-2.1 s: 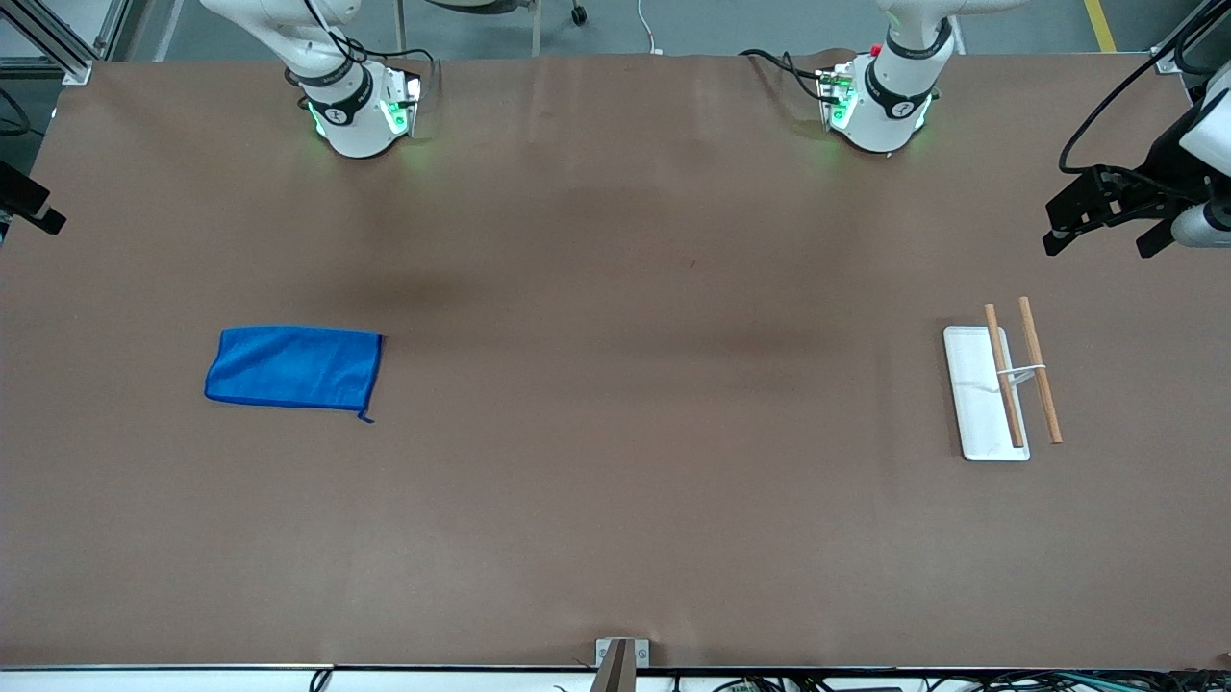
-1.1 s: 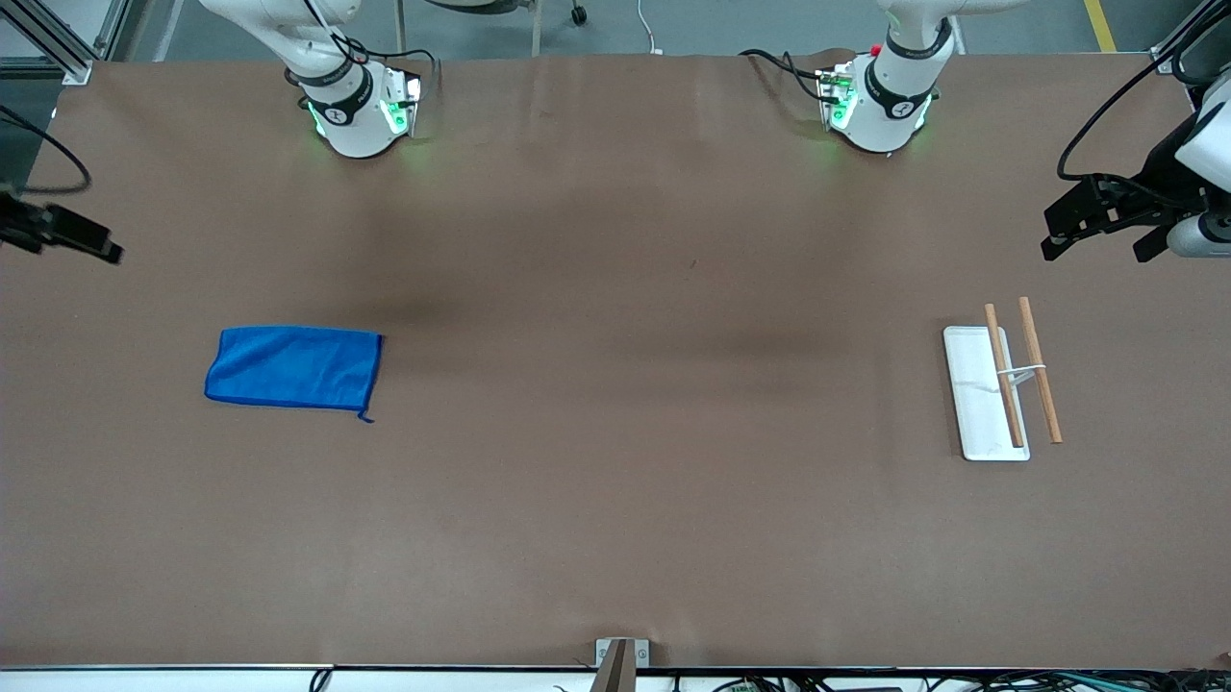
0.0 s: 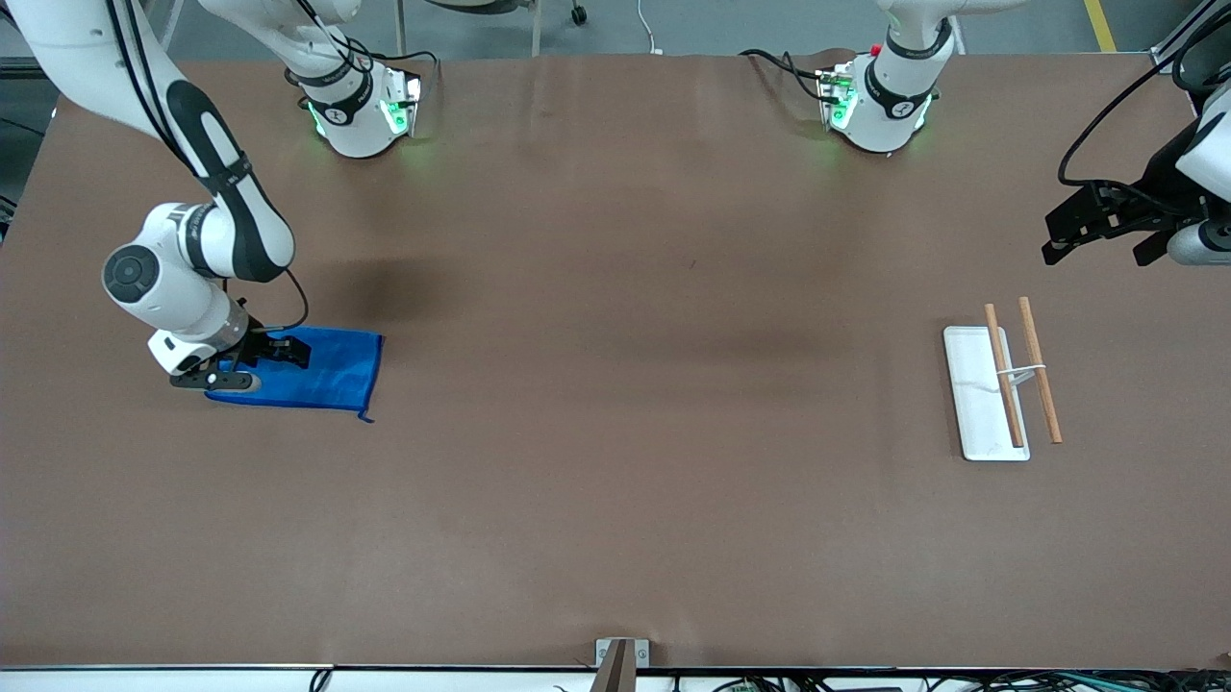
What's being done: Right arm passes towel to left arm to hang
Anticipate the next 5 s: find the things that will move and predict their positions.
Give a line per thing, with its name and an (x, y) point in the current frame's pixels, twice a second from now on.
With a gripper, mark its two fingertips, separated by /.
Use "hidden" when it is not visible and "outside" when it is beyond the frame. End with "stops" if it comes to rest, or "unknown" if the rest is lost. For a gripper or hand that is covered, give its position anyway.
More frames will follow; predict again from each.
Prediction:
blue towel: (294, 367) (294, 367) (296, 371) (300, 369) (362, 353) (470, 332) (583, 283) (667, 238) (688, 233) (701, 221) (703, 219)
robot's left gripper: (1050, 257)/(1133, 258) (1050, 257)/(1133, 258) (1050, 257)/(1133, 258) (1051, 257)/(1134, 258) (1051, 258)/(1134, 259) (1051, 258)/(1133, 259) (1056, 255)/(1140, 257) (1017, 242)/(1098, 253) (900, 210)/(948, 242) (839, 180)/(857, 222) (832, 162)/(825, 199)
robot's right gripper: (252, 361)/(300, 363) (264, 362)/(301, 363) (280, 366)/(283, 366) (268, 357)/(271, 357) (313, 346)/(316, 346) (455, 321)/(457, 320) (593, 268)/(595, 267) (663, 223)/(664, 221) (689, 214)/(689, 213) (699, 206)/(699, 204) (703, 203)/(702, 202)

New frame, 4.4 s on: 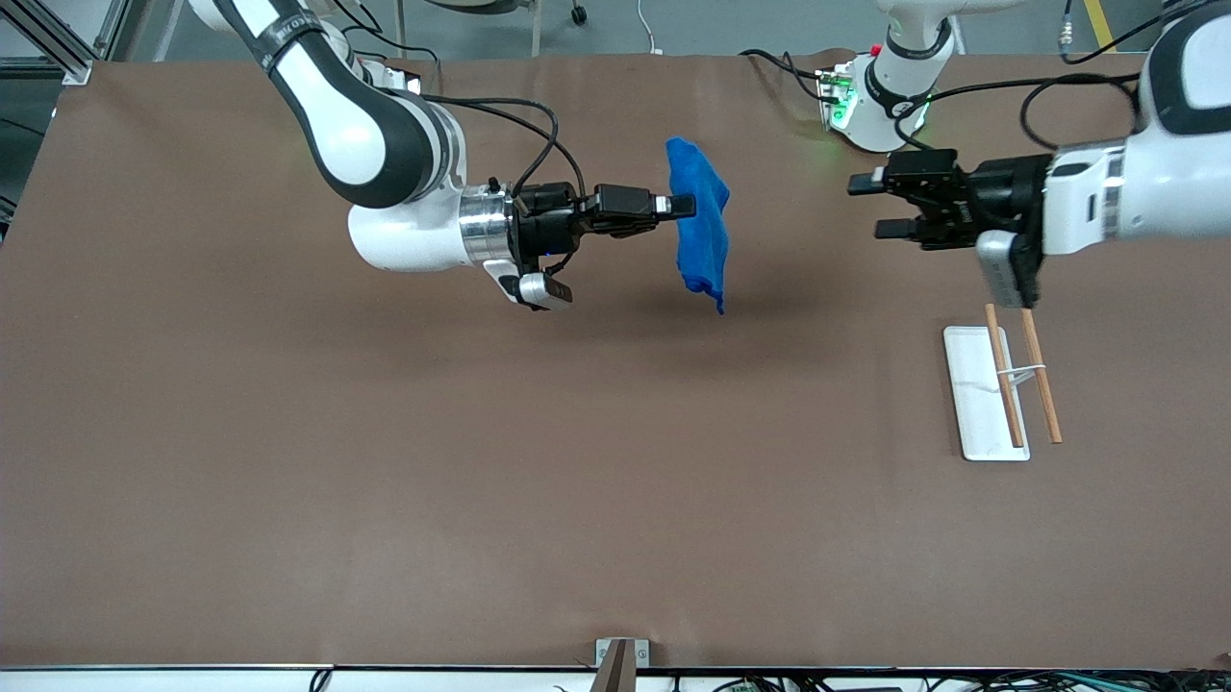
blue towel: (700, 221) (702, 219) (705, 218) (706, 217) (706, 217) (717, 224) (798, 271) (879, 319) (947, 343) (1023, 363) (1036, 375)
robot's left gripper: (851, 186)/(875, 227) (837, 163)/(834, 202) (789, 180)/(780, 211) (747, 199)/(737, 224) (731, 223)/(725, 239) (729, 236)/(728, 237) (759, 247)/(759, 248) (835, 279)/(836, 280) (991, 316)/(992, 317) (1078, 346)/(1079, 347) (1144, 341)/(1146, 342)
robot's right gripper: (699, 206)/(699, 204) (702, 204)/(701, 203) (704, 203)/(704, 202) (704, 203)/(704, 202) (704, 203)/(704, 202) (704, 203)/(704, 202) (701, 210)/(700, 207) (584, 289)/(594, 280) (425, 355)/(460, 352) (231, 379)/(284, 384) (76, 308)/(144, 317)

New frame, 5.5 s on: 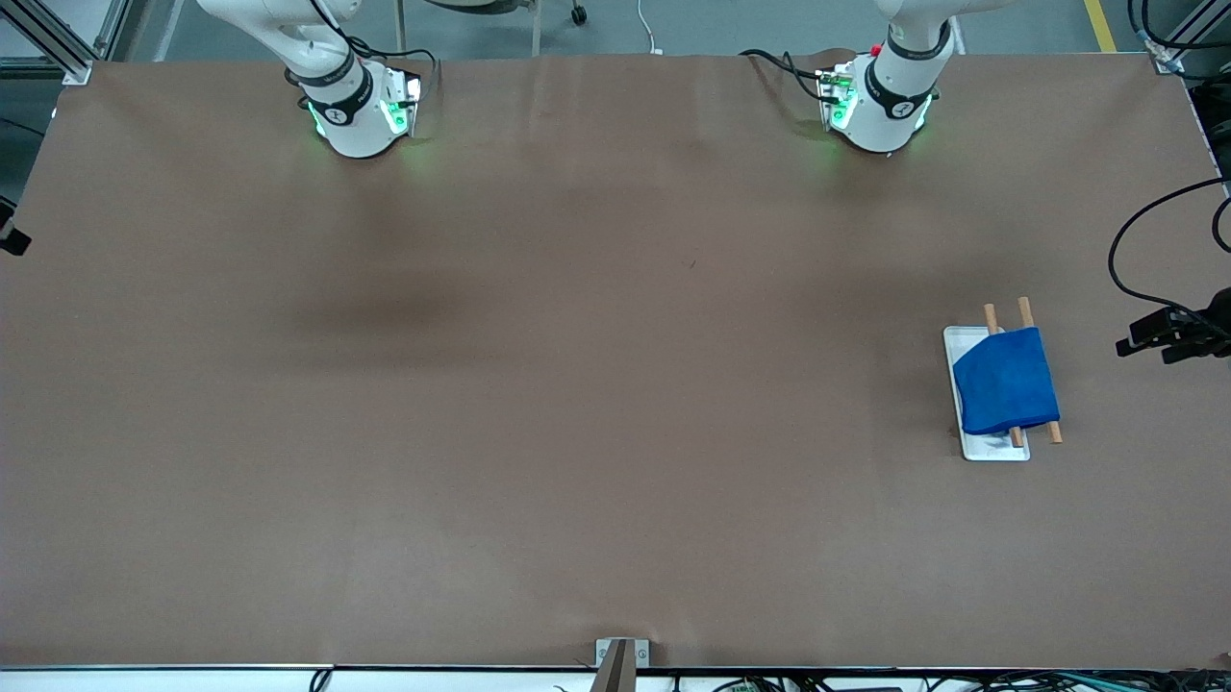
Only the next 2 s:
robot's left gripper: (1121, 352)/(1162, 358) (1099, 345)/(1167, 349) (1108, 272)/(1196, 275) (1099, 215)/(1190, 215) (1101, 215)/(1188, 215)

